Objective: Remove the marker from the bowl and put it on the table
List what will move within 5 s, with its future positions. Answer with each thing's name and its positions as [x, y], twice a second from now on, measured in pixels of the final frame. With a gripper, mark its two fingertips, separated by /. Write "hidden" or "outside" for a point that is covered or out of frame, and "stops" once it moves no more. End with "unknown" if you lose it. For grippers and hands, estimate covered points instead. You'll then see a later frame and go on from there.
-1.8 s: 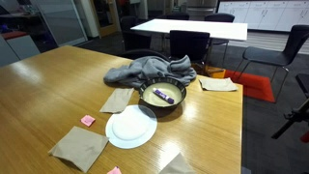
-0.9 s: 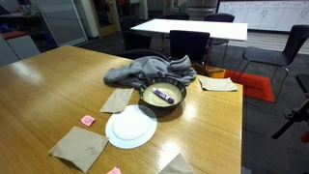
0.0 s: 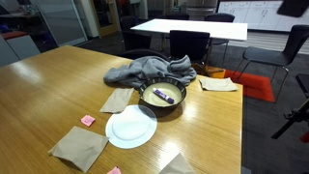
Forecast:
gripper: [286, 1]/[284, 13] [242, 13]/[224, 23] [218, 36]/[199, 47] [201, 52]/[184, 61] [192, 57]/[176, 66] [186, 67]/[171, 76] [181, 73]/[166, 83] [181, 76]/[166, 85] [175, 82]/[160, 91] [167, 87]/[155, 96] [160, 94]/[156, 97]

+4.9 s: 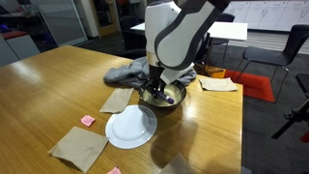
purple and white marker: [163, 96] [164, 88] [165, 80] [180, 69] [195, 70] [197, 71] [207, 71] [209, 76] [210, 84] [210, 90] [211, 94]
gripper: [162, 93]/[156, 97] [161, 94]/[158, 96] [160, 79]/[157, 82] [175, 67]/[171, 69] [192, 67]/[188, 70] [192, 68]/[188, 70] [203, 67]/[199, 69] [213, 72]/[208, 73] [209, 81]/[204, 81] [211, 89]/[206, 89] [211, 92]/[206, 92]

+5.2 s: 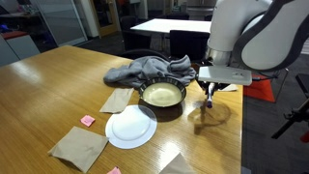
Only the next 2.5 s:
purple and white marker: [211, 95] [208, 101] [207, 101] stops
gripper: [211, 93]/[207, 93] [213, 93]/[205, 92] [218, 91]/[198, 89] [215, 82]/[193, 81] [216, 65]/[192, 69] [217, 56]/[193, 63]

